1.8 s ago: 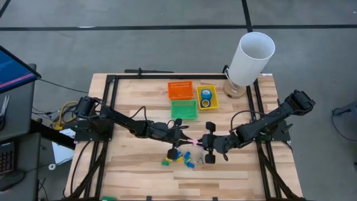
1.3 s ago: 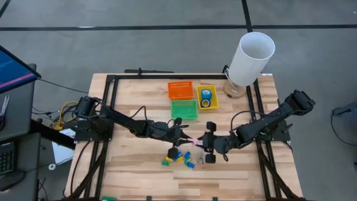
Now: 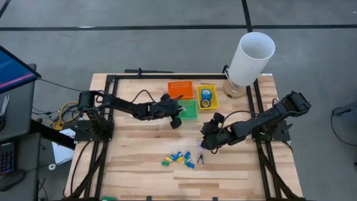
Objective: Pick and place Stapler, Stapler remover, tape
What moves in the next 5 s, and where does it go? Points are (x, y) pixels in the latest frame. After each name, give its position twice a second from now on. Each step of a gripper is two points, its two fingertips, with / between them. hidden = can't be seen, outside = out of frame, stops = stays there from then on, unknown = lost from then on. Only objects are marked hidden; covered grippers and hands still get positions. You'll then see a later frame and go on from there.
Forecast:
lavender staple remover: (201, 146) (201, 146) (201, 146) (201, 146) (201, 146) hidden hidden hidden hidden (192, 144) (191, 143)
robot's left gripper: (182, 107)/(183, 109) (182, 109)/(184, 113) (184, 132)/(184, 137) (177, 138)/(176, 143) (177, 138)/(175, 143) (177, 138)/(175, 143) (177, 138)/(175, 143) (177, 139)/(176, 143) (185, 139)/(184, 143) (186, 143)/(184, 147) (188, 141)/(186, 146)
robot's right gripper: (201, 130)/(204, 124) (201, 134)/(204, 127) (203, 147)/(206, 141) (204, 150)/(207, 143) (201, 152)/(203, 145) (200, 148)/(203, 142) (201, 146)/(202, 144) (199, 146)/(199, 144) (194, 146)/(194, 145) stops

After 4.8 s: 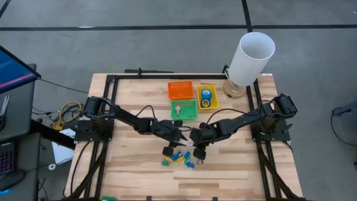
lavender staple remover: (191, 143) (190, 143) (190, 142) (190, 142) (190, 142) (190, 142) (190, 143) (187, 140) (182, 124) (185, 108) (189, 109)
robot's left gripper: (187, 141)/(186, 146) (188, 141)/(186, 145) (188, 141)/(187, 145) (193, 142)/(192, 146) (193, 143)/(193, 145) (193, 143)/(193, 145) (193, 143)/(193, 144) (186, 142)/(185, 143) (184, 113)/(185, 115) (184, 110)/(184, 113) (186, 115)/(186, 120)
robot's right gripper: (194, 145)/(194, 144) (193, 145)/(193, 144) (192, 145)/(193, 144) (193, 145)/(193, 144) (192, 146)/(193, 144) (192, 146)/(192, 143) (192, 148)/(193, 143) (196, 144)/(198, 137) stops

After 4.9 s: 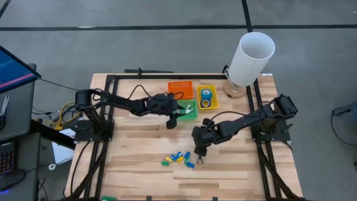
robot's left gripper: (185, 110)/(185, 115) (180, 151)/(178, 156) (172, 149)/(171, 154) (158, 143)/(157, 149) stops
robot's right gripper: (196, 140)/(198, 135) (195, 143)/(196, 137) (191, 144)/(192, 139) (201, 161)/(201, 155) (204, 158)/(206, 153) (206, 164)/(209, 161) (202, 164)/(206, 161) (201, 164)/(205, 161) (201, 162)/(204, 160) (200, 162)/(202, 161) (201, 162)/(201, 162)

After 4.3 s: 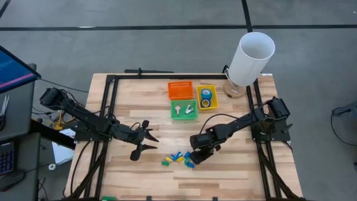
gray staple remover: hidden hidden hidden hidden (182, 119) (181, 123) (180, 130) (179, 134) stops
robot's left gripper: (159, 142)/(157, 148) (159, 142)/(157, 148) (159, 142)/(157, 148) (160, 143)/(159, 148) (170, 128)/(171, 133) (175, 131)/(175, 135) (174, 129)/(174, 135) (174, 129)/(175, 134) (180, 132)/(180, 137) stops
robot's right gripper: (200, 162)/(202, 160) (201, 162)/(202, 162) (201, 161)/(201, 161) (193, 142)/(193, 142) (188, 117)/(188, 117) (185, 123)/(185, 123) (183, 133)/(183, 133) stops

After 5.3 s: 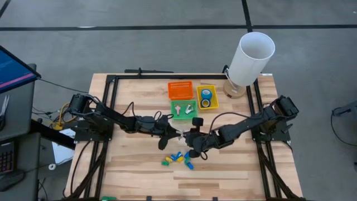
gray staple remover: (181, 135) (182, 124) (183, 113) stops
robot's left gripper: (181, 134)/(181, 135) (181, 117)/(182, 119) (183, 107)/(184, 110) (182, 120)/(183, 125) (173, 149)/(173, 154) (173, 143)/(173, 149) (172, 149)/(172, 154) (172, 148)/(172, 153) (172, 148)/(172, 153) (174, 141)/(174, 146) (177, 125)/(177, 130)
robot's right gripper: (183, 135)/(184, 133) (188, 130)/(190, 123) (190, 129)/(193, 121) (191, 138)/(192, 129) (192, 157)/(191, 148) (191, 163)/(193, 155) (190, 167)/(193, 160) (189, 168)/(191, 161) (192, 163)/(194, 157) (195, 156)/(195, 154) (197, 144)/(198, 142)

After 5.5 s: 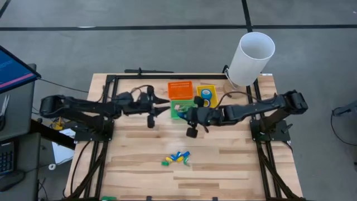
blue mini stapler: (182, 115) (176, 123) (174, 122) (175, 122) (175, 123) (175, 123) (176, 121) (175, 120) (176, 117) stops
robot's left gripper: (170, 102)/(170, 107) (161, 123)/(158, 128) (168, 114)/(167, 119) (169, 114)/(167, 122) (169, 113)/(167, 120) (171, 110)/(171, 119) (171, 116)/(169, 126) (178, 116)/(176, 126) (182, 114)/(180, 124) (181, 110)/(180, 117) (181, 113)/(180, 120)
robot's right gripper: (180, 116)/(181, 114) (175, 127)/(175, 124) (173, 125)/(173, 122) (174, 124)/(174, 121) (175, 125)/(175, 122) (175, 126)/(175, 124) (175, 123)/(175, 121) (175, 122)/(175, 119) (175, 119)/(176, 116) (175, 116)/(176, 113) (175, 120)/(176, 116)

